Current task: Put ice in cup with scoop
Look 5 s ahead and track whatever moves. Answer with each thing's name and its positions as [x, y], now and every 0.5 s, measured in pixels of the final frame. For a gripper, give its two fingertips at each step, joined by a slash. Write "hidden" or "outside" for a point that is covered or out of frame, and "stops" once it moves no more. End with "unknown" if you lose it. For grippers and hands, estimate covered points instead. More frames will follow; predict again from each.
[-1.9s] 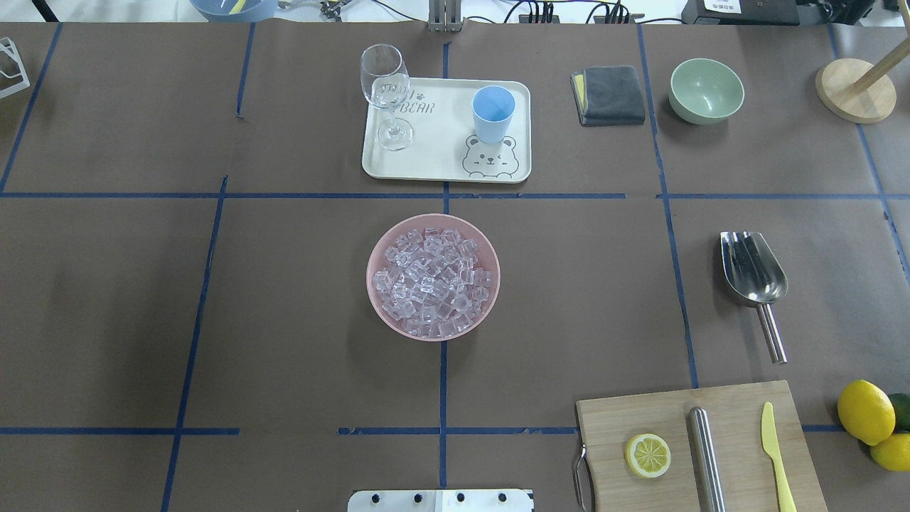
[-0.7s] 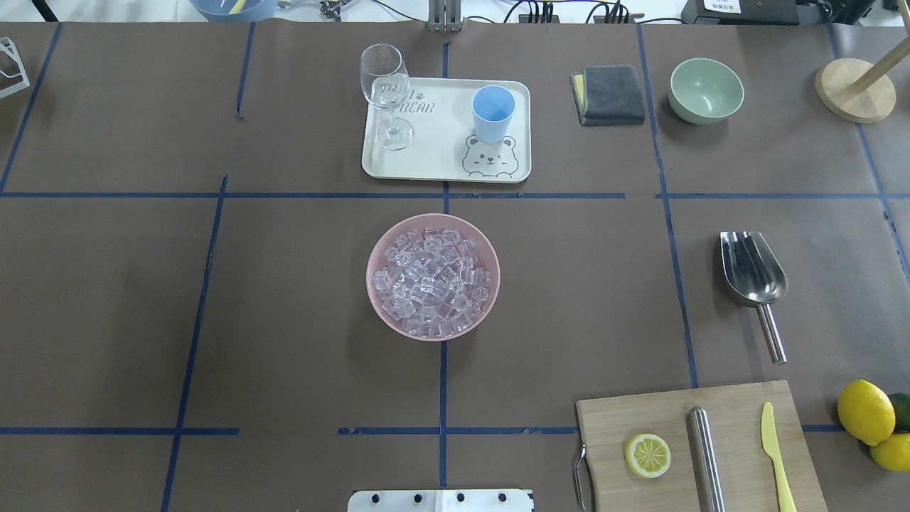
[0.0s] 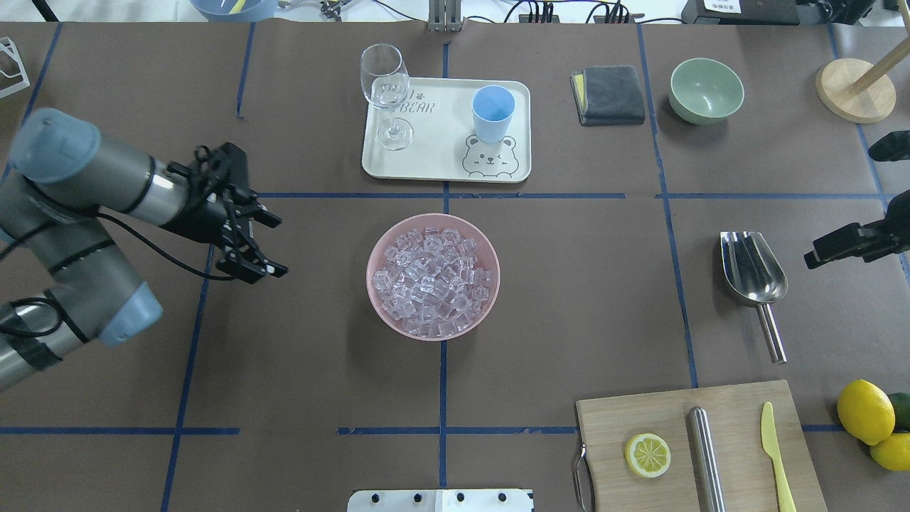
metal scoop: [756, 284] [756, 284] [756, 284] [756, 284] [746, 281] [735, 258] [669, 239] [588, 232] [540, 239] [524, 266] [516, 276]
robot's left gripper: [284, 230]/[289, 275] [327, 242]/[333, 289] [328, 242]/[335, 289] [328, 242]/[334, 289] [325, 243]/[332, 290] [325, 247]/[331, 293] [333, 252]/[340, 298] [336, 253]/[342, 299] [340, 249]/[347, 295] stops
robot's right gripper: [801, 269]/[853, 264] [771, 309]/[823, 309] [749, 332]/[803, 331] [745, 348]/[790, 345] [754, 349]/[766, 348] [754, 319]/[765, 313] [714, 298]/[721, 288] [641, 285]/[647, 274] [608, 275]/[614, 261] [603, 285]/[606, 270] [590, 287]/[592, 271]

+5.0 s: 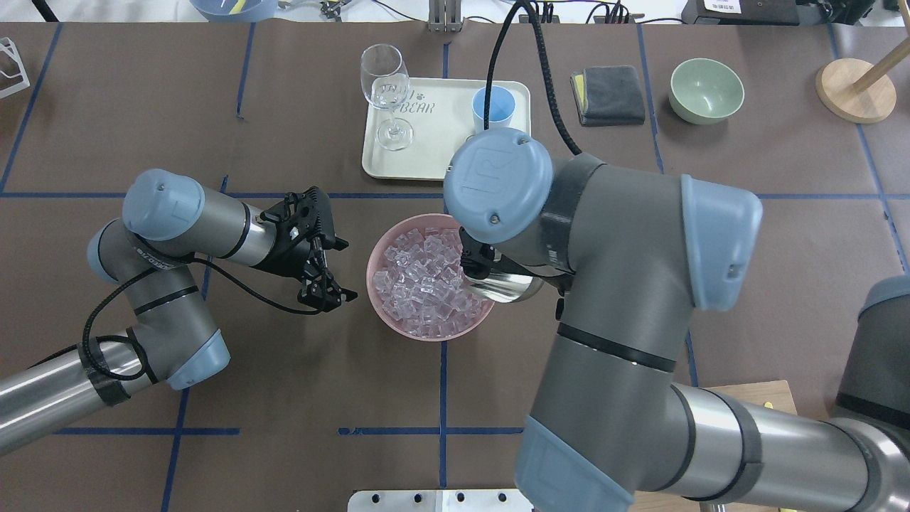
metal scoop: [518, 276] [498, 280] [479, 284] [474, 283] [481, 279] [484, 279] [470, 284] [458, 284] [452, 284] stops
robot's left gripper: [344, 251]/[352, 298] [346, 254]/[353, 300] [347, 254]/[354, 301] [350, 253]/[357, 300] [351, 253]/[358, 300] [352, 252]/[359, 299] [353, 253]/[360, 300] [354, 253]/[360, 301] [355, 253]/[361, 301] [357, 253]/[364, 300] [365, 250]/[371, 298]
robot's right gripper: [591, 287]/[594, 272] [571, 289]/[574, 273] [559, 303]/[561, 288] [550, 298]/[552, 283] [567, 286]/[570, 271] [572, 287]/[574, 272] [556, 297]/[558, 282] [540, 298]/[542, 284] [539, 297]/[541, 284] [538, 301]/[540, 289] [535, 308]/[538, 295]

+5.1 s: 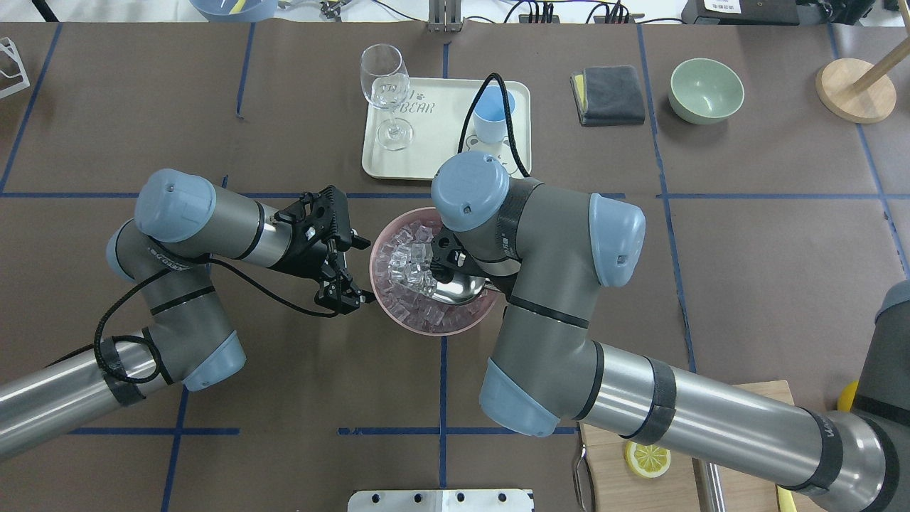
metal scoop: [452, 280] [453, 272] [468, 258] [489, 210] [514, 133] [540, 102] hidden hidden hidden hidden hidden
robot's left gripper: [366, 249]/[372, 298] [368, 249]/[374, 297] [367, 248]/[373, 297] [365, 247]/[372, 296] [359, 242]/[366, 290] [355, 236]/[362, 284] [348, 237]/[355, 285] [348, 240]/[355, 288] [348, 241]/[355, 289] [348, 241]/[355, 288] [344, 228]/[351, 276]
robot's right gripper: [534, 308]/[537, 296] [533, 301]/[536, 289] [543, 293]/[545, 281] [565, 255]/[569, 243] [584, 185]/[590, 174] [608, 148]/[614, 137] [616, 132]/[622, 121] [632, 129]/[637, 117] [649, 119]/[653, 107] [652, 117]/[656, 105] [664, 170]/[672, 158]

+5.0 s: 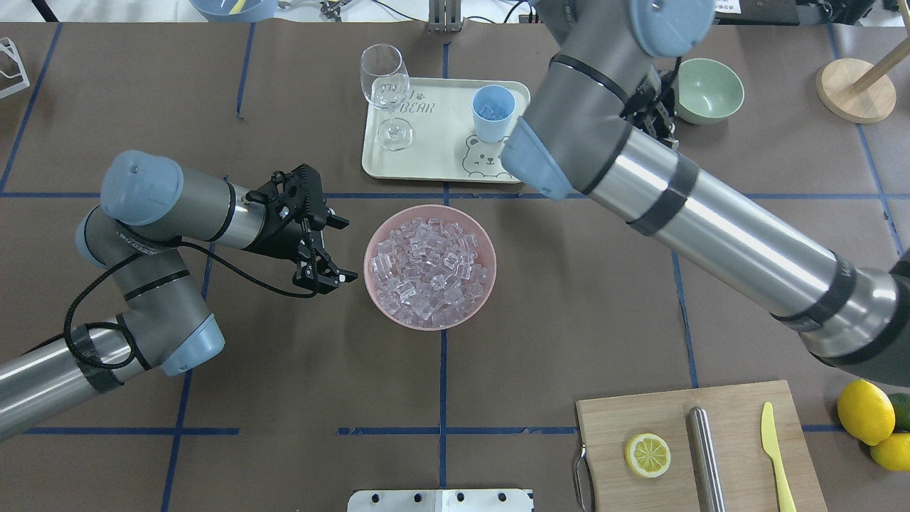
metal scoop: hidden [665, 154] [697, 181] [720, 235] [720, 251] [717, 255] stops
robot's left gripper: [345, 230]/[352, 278] [310, 201]/[321, 248] [225, 161]/[247, 202] [105, 157]/[136, 194] [86, 158]/[119, 195] [85, 157]/[118, 193] [70, 159]/[106, 194] outside/[35, 175] outside outside outside
robot's right gripper: [661, 163]/[669, 152] [696, 226]/[710, 220] [716, 276]/[730, 274] [734, 321]/[748, 319] [722, 334]/[736, 332] [716, 331]/[729, 329] [702, 318]/[747, 318] [749, 236]/[811, 245] [846, 177]/outside [895, 170]/outside outside

